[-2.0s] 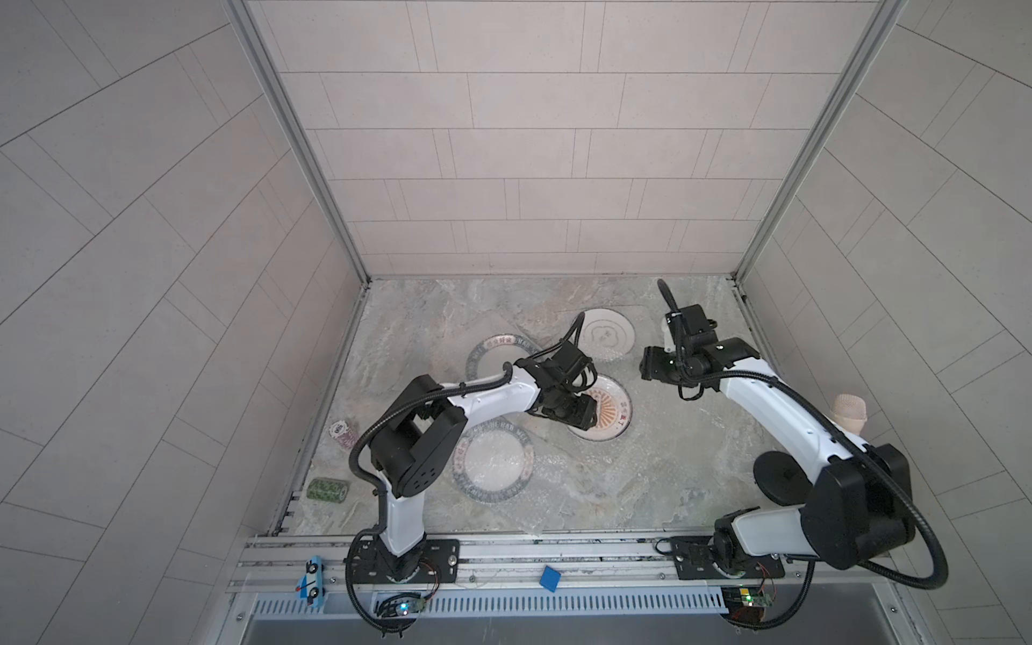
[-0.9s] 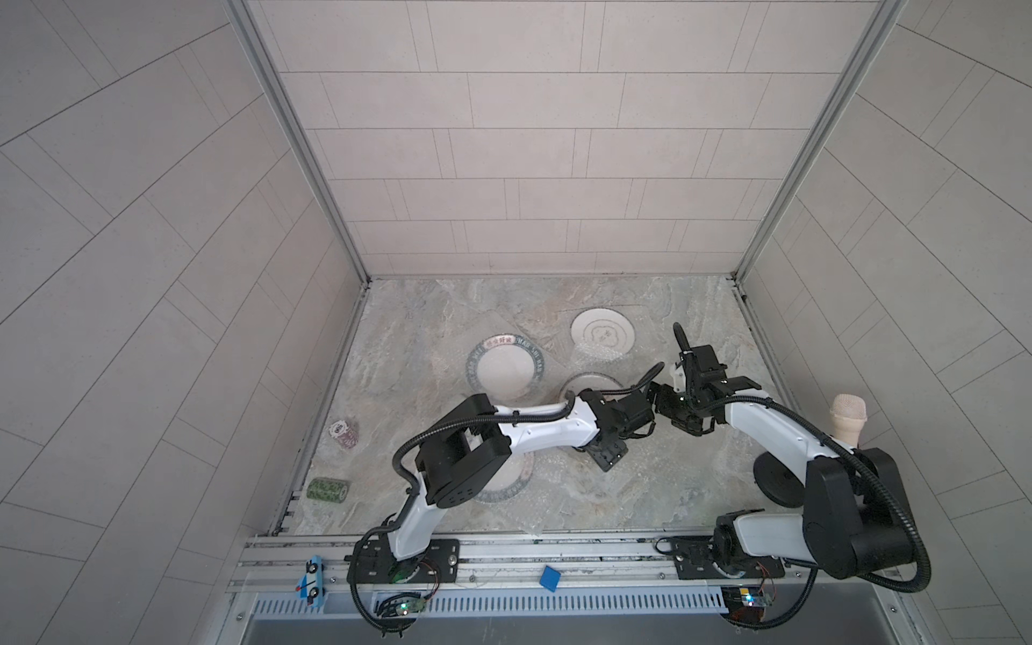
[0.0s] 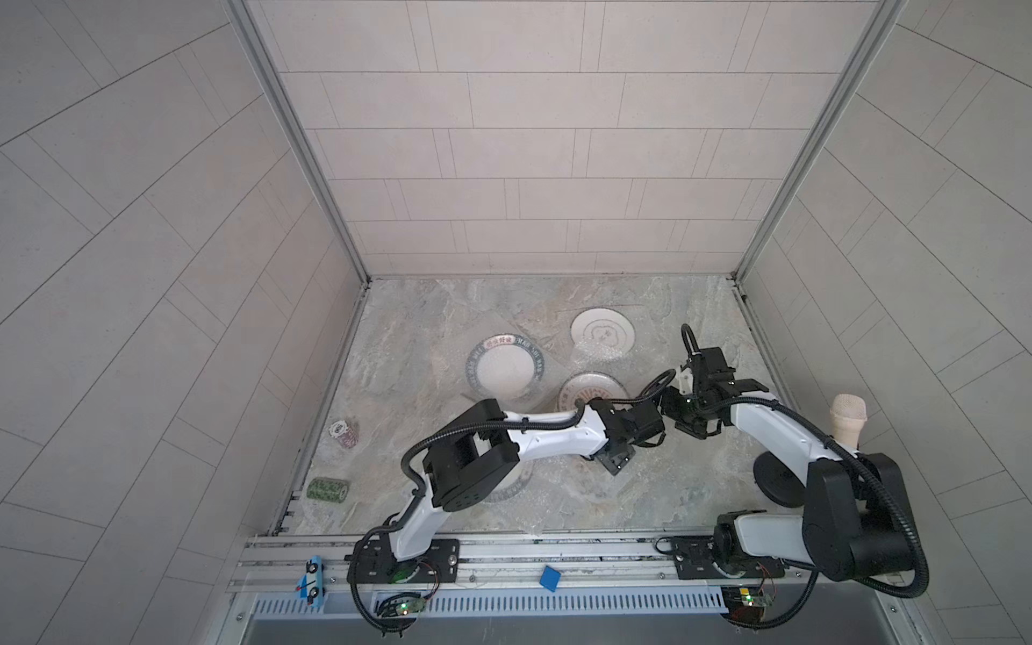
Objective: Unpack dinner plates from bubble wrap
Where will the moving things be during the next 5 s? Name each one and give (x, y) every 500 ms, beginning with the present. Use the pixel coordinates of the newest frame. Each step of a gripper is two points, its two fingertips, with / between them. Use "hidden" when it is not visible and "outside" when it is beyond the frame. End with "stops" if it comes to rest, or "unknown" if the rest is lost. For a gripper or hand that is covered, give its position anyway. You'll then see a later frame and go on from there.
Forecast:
left gripper: (616, 474)/(632, 456) (607, 467)/(617, 462) (595, 462)/(607, 460) (584, 442)/(593, 442) (554, 425)/(561, 422) (536, 411)/(541, 405) (562, 410)/(569, 398) (589, 409)/(596, 391) (600, 415)/(607, 397) (579, 415)/(583, 405) (579, 411)/(582, 403)
right gripper: (660, 408)/(661, 389) (660, 408)/(661, 389) (660, 408)/(661, 389) (650, 406)/(653, 385) (654, 404)/(664, 382) (660, 399)/(674, 377) (668, 388)/(682, 364) (676, 376)/(690, 352) (668, 377)/(682, 351) (640, 398)/(653, 374) (635, 402)/(650, 377)

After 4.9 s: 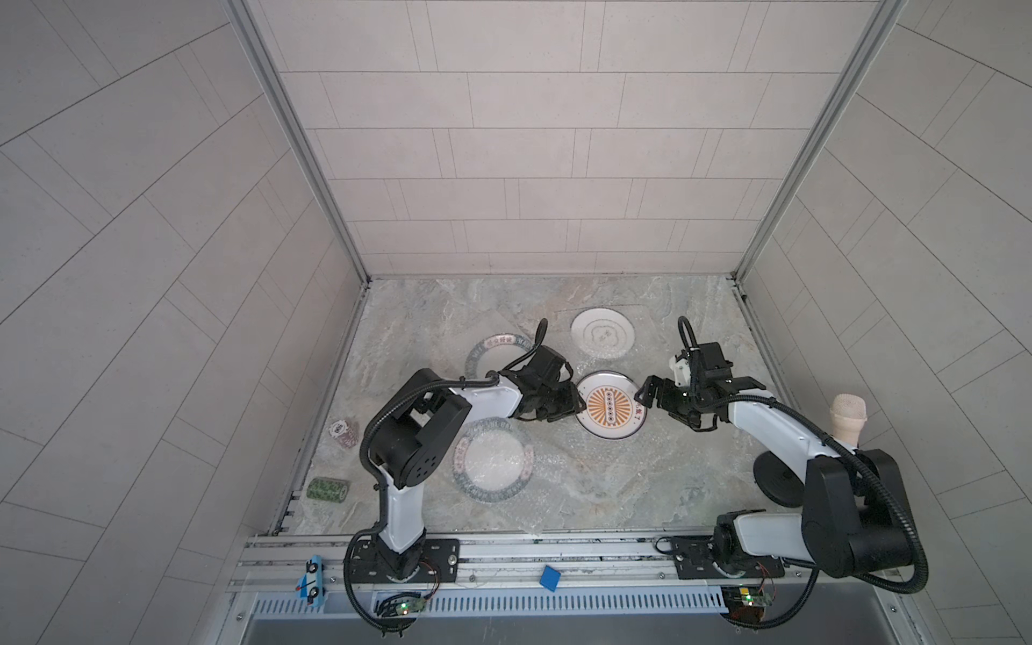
plate with orange sunburst pattern: (609, 405) (609, 405) (609, 405) (607, 405) (590, 382) (564, 344) (456, 320) (423, 337) (416, 334) stops
left gripper: (580, 413)/(584, 403) (576, 408)/(579, 401) (576, 406)/(579, 401) (574, 405)/(578, 400) (555, 386)/(558, 381) (529, 355)/(532, 349) (433, 343)/(436, 337) (407, 353)/(410, 345) (400, 350)/(403, 342) (397, 351)/(401, 343) (392, 356)/(396, 341)
right gripper: (635, 402)/(650, 377) (635, 401)/(650, 377) (635, 397)/(649, 374) (634, 392)/(648, 369) (635, 383)/(651, 361) (640, 376)/(657, 355) (626, 371)/(642, 350) (620, 379)/(636, 358) (612, 382)/(630, 362) (606, 385)/(623, 364) (605, 385)/(621, 364)

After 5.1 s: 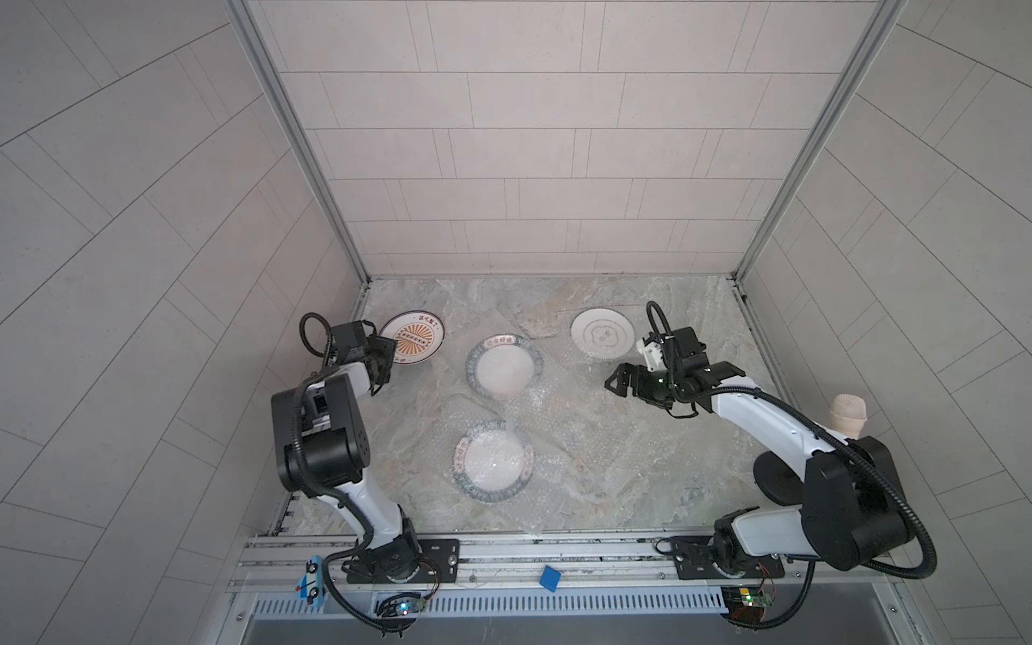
clear bubble wrap sheet: (590, 419) (590, 419) (590, 419) (590, 419) (621, 411) (665, 410) (677, 416) stops
left gripper: (390, 358)/(395, 340) (471, 373)/(461, 352) (512, 385)/(501, 367) (528, 396)/(524, 386) (600, 392)/(601, 385) (692, 411)/(693, 404) (711, 422)/(706, 408) (665, 384)/(645, 359) (553, 362)/(534, 343) (485, 365)/(470, 346) (482, 370)/(472, 355)
right gripper: (605, 385)/(621, 364) (568, 403)/(576, 378) (572, 397)/(579, 372) (605, 377)/(615, 352) (655, 351)/(670, 325) (694, 334)/(712, 309) (698, 329)/(716, 304) (682, 333)/(699, 307) (628, 364)/(637, 338) (592, 397)/(597, 371) (596, 394)/(603, 368)

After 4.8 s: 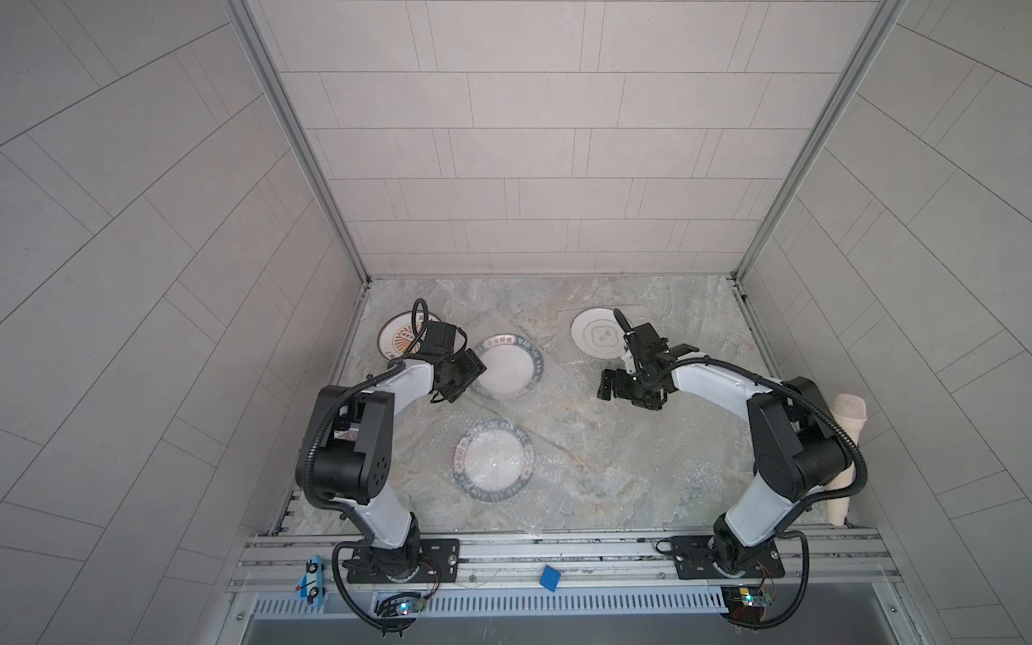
white plate with green rim: (506, 366) (508, 366) (513, 352) (559, 360) (599, 404) (612, 415) (603, 424) stops
clear bubble wrap sheet: (506, 366) (508, 366) (513, 352) (561, 358) (601, 407) (614, 421) (605, 427) stops
left gripper: (484, 369)/(471, 350) (479, 372)/(476, 364) (482, 356)/(479, 350) (523, 351)/(522, 345) (566, 384)/(566, 378) (580, 396)/(582, 389) (575, 405)/(577, 398) (591, 409)/(594, 401) (600, 431)/(604, 424) (600, 438)/(603, 432) (599, 439)/(603, 433)
right gripper: (598, 397)/(605, 371) (592, 389)/(600, 363) (591, 377)/(603, 351) (630, 348)/(648, 325) (647, 363)/(664, 340) (648, 391)/(660, 367) (640, 408)/(646, 380) (636, 431)/(637, 402) (635, 437)/(634, 409) stops

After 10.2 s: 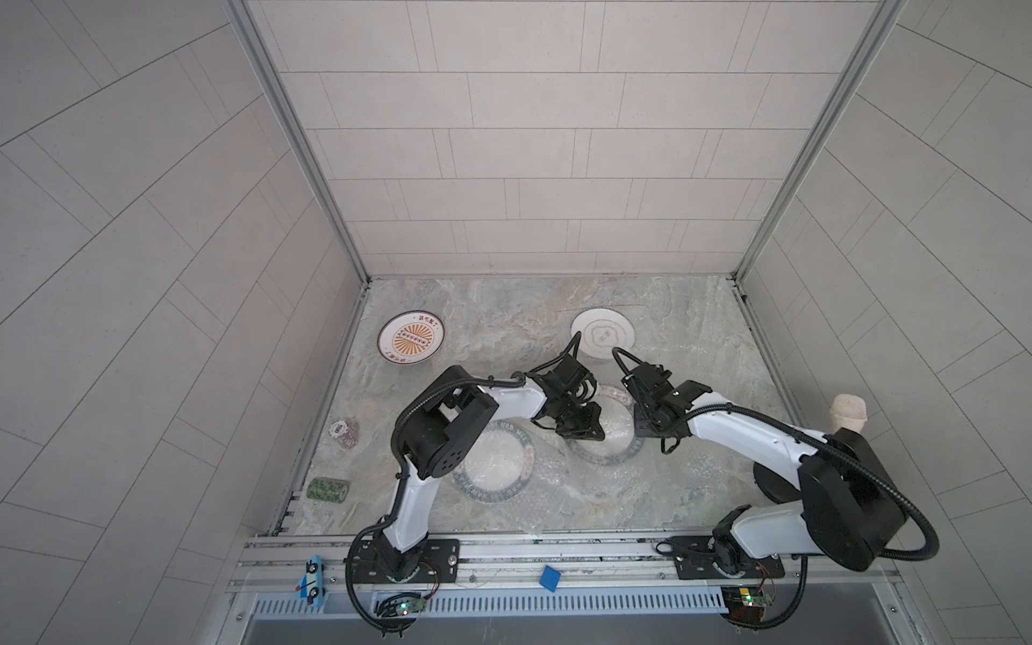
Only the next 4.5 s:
white plate with green rim: (605, 426) (613, 424) (613, 424) (611, 423) (605, 413) (593, 408) stops
left gripper: (601, 440)/(605, 434) (603, 443)/(606, 437) (603, 443)/(606, 437) (595, 437)/(599, 431) (585, 414)/(589, 408) (595, 411)/(598, 405) (593, 433)/(596, 427) stops
right gripper: (635, 435)/(635, 424) (645, 429)/(645, 418) (634, 437)/(632, 423) (628, 439)/(624, 419) (609, 434)/(606, 406) (621, 421)/(616, 393) (617, 425)/(611, 401) (613, 423)/(607, 401) (611, 420)/(605, 399) (621, 415)/(618, 391)

